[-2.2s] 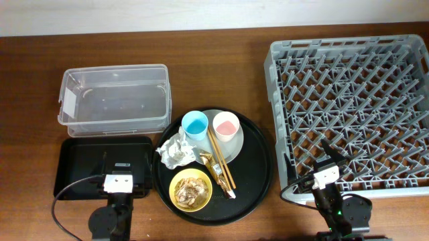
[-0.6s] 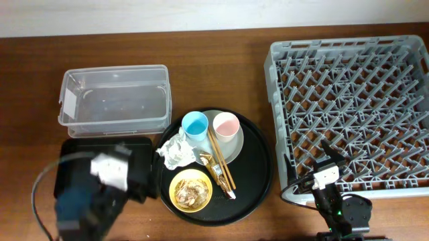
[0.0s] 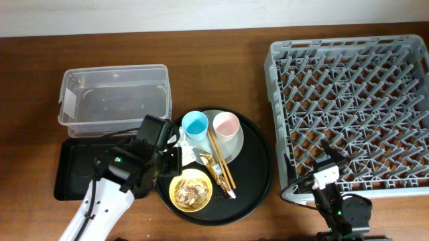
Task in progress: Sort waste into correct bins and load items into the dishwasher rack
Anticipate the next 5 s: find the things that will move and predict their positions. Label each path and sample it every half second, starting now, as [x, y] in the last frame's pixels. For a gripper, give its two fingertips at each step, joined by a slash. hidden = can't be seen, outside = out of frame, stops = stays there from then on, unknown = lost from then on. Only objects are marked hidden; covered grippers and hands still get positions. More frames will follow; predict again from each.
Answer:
crumpled white napkin: [176, 150] [178, 152] [125, 95] [112, 89] [117, 100] [117, 100] [117, 100] [117, 100] hidden hidden [117, 100]
gold snack wrapper: [217, 174] [217, 174] [214, 176] [212, 177] [212, 177] [213, 178] [213, 179] [194, 161] [151, 120] [135, 100] [137, 97]
pink cup: [226, 126] [226, 126] [224, 132] [223, 134] [223, 134] [224, 132] stops
pale grey plate: [214, 137] [214, 137] [210, 142] [208, 145] [208, 145] [209, 143] stops
robot's left gripper: [154, 160]/[177, 160] [165, 157]/[192, 155] [168, 136]/[168, 136] [104, 96]/[120, 87] [151, 141]/[176, 136] [196, 172]/[212, 172] [202, 163]/[216, 163] [208, 162]/[208, 162] [111, 83]/[111, 83] [111, 85]/[135, 72] [199, 196]/[209, 198]

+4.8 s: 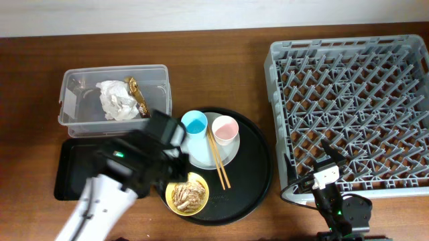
yellow bowl: [187, 193] [187, 191] [187, 188] [177, 179] [129, 148] [124, 143] [117, 147] [95, 144] [103, 144] [165, 158] [181, 184]
food scraps: [188, 196] [188, 194] [188, 191] [177, 182] [126, 151] [117, 156] [111, 168] [106, 173] stops
robot's left gripper: [177, 167]/[182, 167] [201, 193]/[212, 195] [207, 194]/[207, 194] [207, 182]/[207, 182] [132, 132]/[132, 132] [127, 136]/[127, 136] [106, 142]/[106, 142] [82, 141]/[82, 141] [85, 141]/[85, 141] [179, 154]/[179, 154] [200, 190]/[200, 190]

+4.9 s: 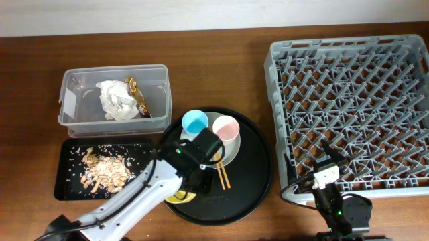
yellow bowl: [180, 183] [186, 189] stops
blue cup: [195, 125] [198, 125] [199, 125] [200, 126] [200, 126] [200, 126] [225, 97] [253, 118] [262, 125] [294, 96] [299, 113]
robot's left gripper: [198, 184]/[198, 184] [206, 195]/[206, 195] [188, 137]/[213, 139] [157, 114]/[194, 108] [179, 125]/[208, 122] [184, 120]/[193, 119] [198, 101]/[198, 101] [241, 107]/[241, 107] [252, 115]/[252, 116] [172, 90]/[204, 96] [167, 90]/[202, 97]
robot's right gripper: [286, 154]/[320, 141] [286, 154]/[320, 141] [286, 154]/[320, 141] [286, 154]/[320, 141] [286, 154]/[320, 141] [286, 154]/[320, 141] [289, 153]/[324, 138] [270, 154]/[271, 118] [263, 145]/[261, 121] [289, 100]/[302, 99] [300, 112]/[316, 114]

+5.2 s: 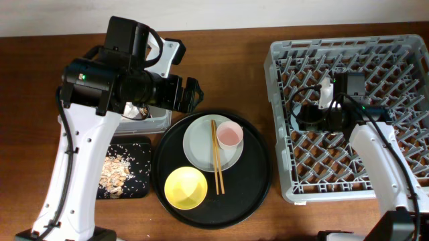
pink cup: [229, 135] [229, 135] [229, 134] [227, 105] [233, 94] [236, 94] [263, 84] [301, 71] [296, 71] [291, 74] [288, 76]
robot's left gripper: [167, 90]/[202, 97] [169, 84]/[204, 91] [211, 128]/[223, 129] [220, 121]/[220, 121] [214, 83]/[214, 83] [228, 91]/[228, 91] [228, 98]/[232, 99] [174, 93]/[207, 97] [173, 93]/[207, 97] [173, 93]/[207, 97] [164, 86]/[198, 90]
robot's right gripper: [298, 119]/[317, 120] [293, 108]/[323, 111] [292, 108]/[323, 111] [292, 108]/[323, 111] [250, 122]/[245, 107] [241, 116]/[235, 98] [243, 100]/[242, 90] [293, 77]/[306, 80] [290, 79]/[305, 80] [283, 75]/[304, 77] [217, 160]/[235, 151]

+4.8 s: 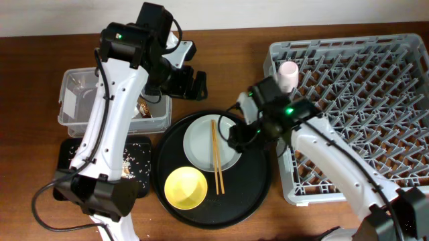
wooden chopstick: [219, 157] [219, 157] [219, 157] [221, 157] [226, 157] [297, 102] [322, 102] hidden [322, 108] stops
wooden chopstick: [215, 157] [215, 157] [215, 157] [215, 157] [215, 157] [215, 157] [215, 157] [215, 157] [215, 157] [215, 157] [260, 115]
robot's left gripper: [173, 93]/[207, 96] [85, 95]/[120, 83] stops
robot's right gripper: [230, 143]/[249, 137] [217, 155]/[222, 153] [219, 150]/[223, 149] [220, 157]/[224, 156] [223, 158]/[227, 157] [295, 102]/[295, 101] [325, 94]/[330, 93] [235, 114]/[247, 115] [211, 145]/[221, 145] [209, 157]/[217, 157] [242, 118]/[242, 118]

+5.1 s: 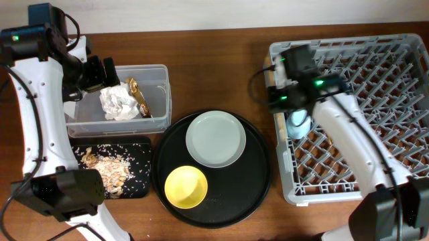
yellow bowl: [186, 188] [186, 188] [186, 188] [186, 188] [186, 188] [198, 162] [257, 63] [321, 51] [324, 61] [329, 66] [329, 66]
wooden chopstick: [276, 100] [321, 109] [323, 111] [323, 111] [323, 111] [323, 111] [323, 111] [323, 110] [324, 107] [312, 111] hidden
robot's right gripper: [271, 102]/[271, 102] [318, 101]/[328, 98] [200, 160]/[208, 154] [164, 207]/[172, 191] [171, 209]/[175, 201] [176, 204]/[176, 204] [273, 52]/[274, 52] [324, 50]/[324, 50] [334, 52]/[333, 52] [373, 61]/[373, 68] [231, 115]/[247, 108]

